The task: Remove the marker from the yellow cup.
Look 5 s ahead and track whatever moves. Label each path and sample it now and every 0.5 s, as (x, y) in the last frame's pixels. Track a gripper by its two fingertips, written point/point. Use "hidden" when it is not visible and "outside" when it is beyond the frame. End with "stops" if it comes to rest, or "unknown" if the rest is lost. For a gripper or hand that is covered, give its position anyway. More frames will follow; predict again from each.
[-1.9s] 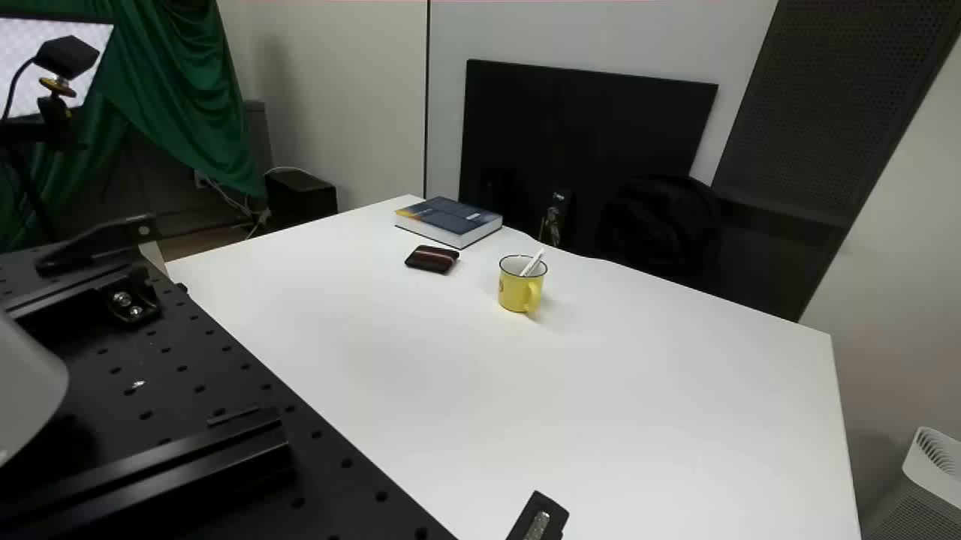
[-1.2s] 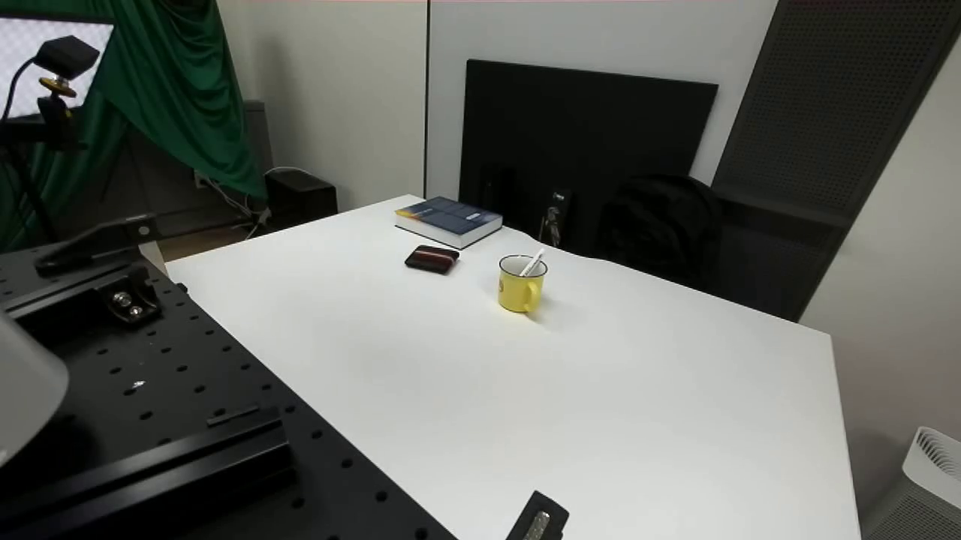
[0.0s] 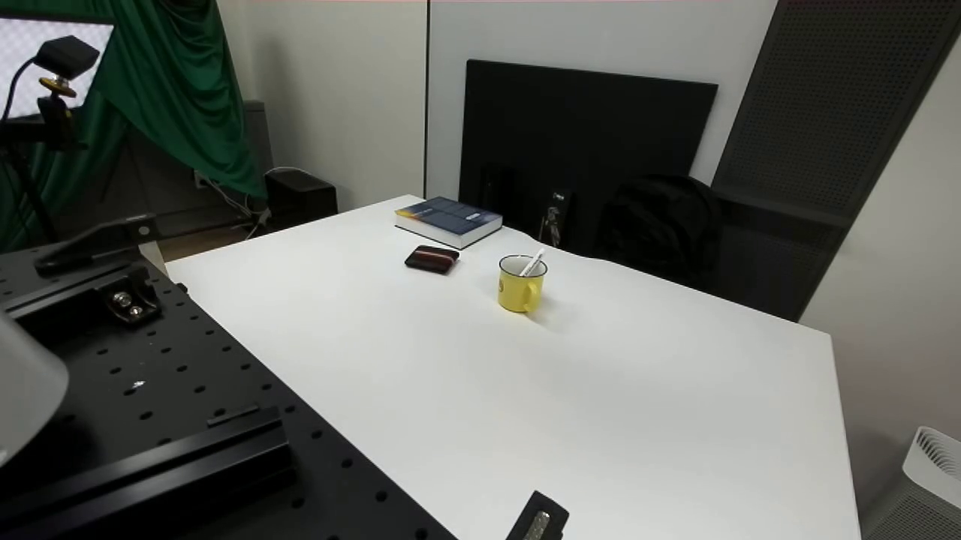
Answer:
gripper: outside outside (525, 17)/(488, 8) (571, 45)/(531, 36) (576, 47)/(535, 38) (570, 56)/(531, 45) (558, 105)/(522, 89) (557, 143)/(525, 124) (567, 179)/(537, 159) (573, 214)/(546, 194) (568, 240)/(544, 219)

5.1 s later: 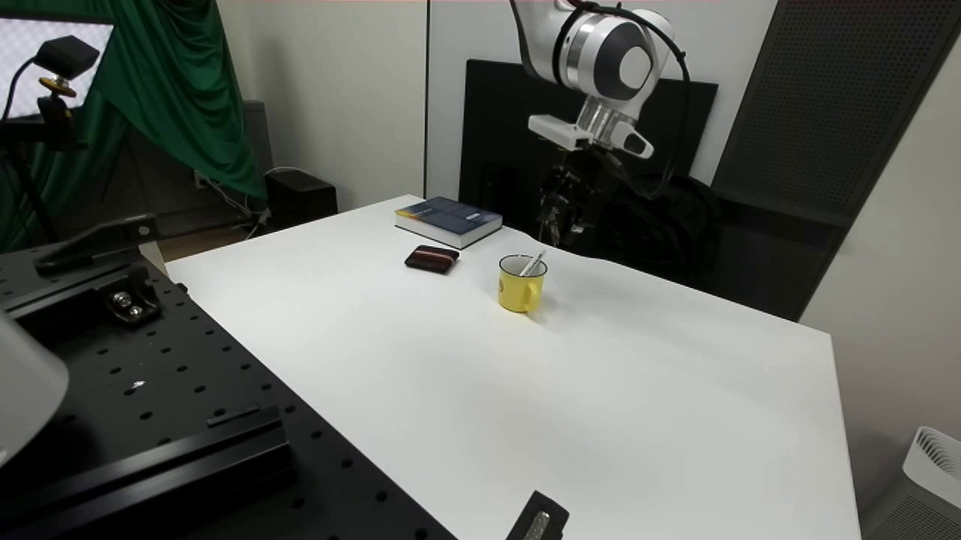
white marker with blue cap: (524, 273) (524, 273) (524, 273) (524, 273) (524, 273) (524, 273) (524, 273) (524, 274) (516, 272) (505, 256) (517, 247)
yellow cup: (521, 285) (521, 285) (521, 285) (521, 285) (521, 285) (521, 285) (521, 285) (521, 285) (515, 287) (505, 287) (502, 287)
gripper: (566, 242)/(543, 222) (559, 244)/(539, 225) (550, 254)/(527, 237) (550, 262)/(524, 245) (547, 266)/(520, 249) (561, 264)/(533, 246) (559, 267)/(531, 250) (551, 267)/(536, 259) (539, 263)/(533, 260) (524, 238)/(518, 236) (534, 227)/(528, 226)

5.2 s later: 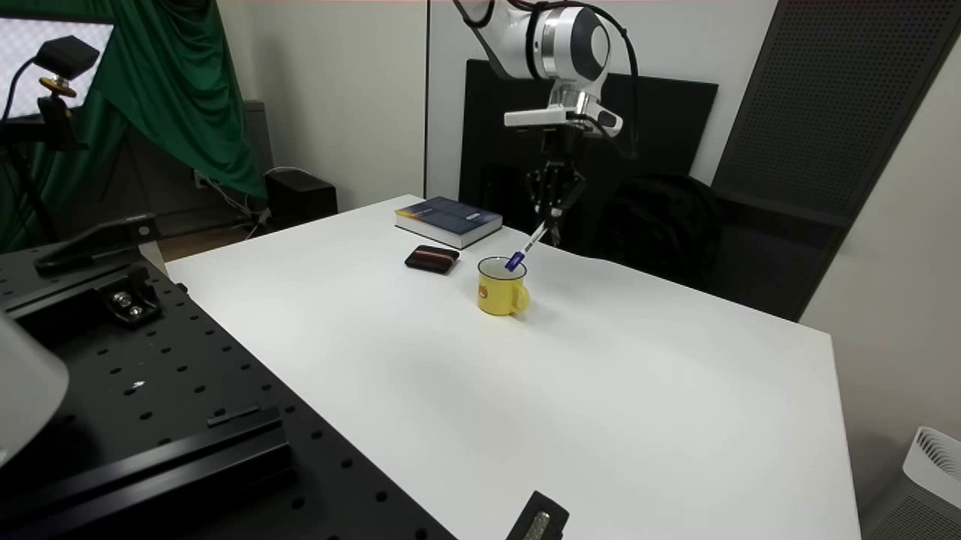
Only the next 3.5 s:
white marker with blue cap: (527, 246) (578, 261) (616, 287) (652, 323) (670, 361) (673, 390) (681, 406) (688, 418)
gripper: (548, 228)/(541, 227) (601, 240)/(594, 240) (644, 264)/(636, 263) (686, 299)/(677, 296) (700, 337)/(691, 334) (701, 362)/(692, 358) (704, 358)/(673, 343) (687, 304)/(643, 287)

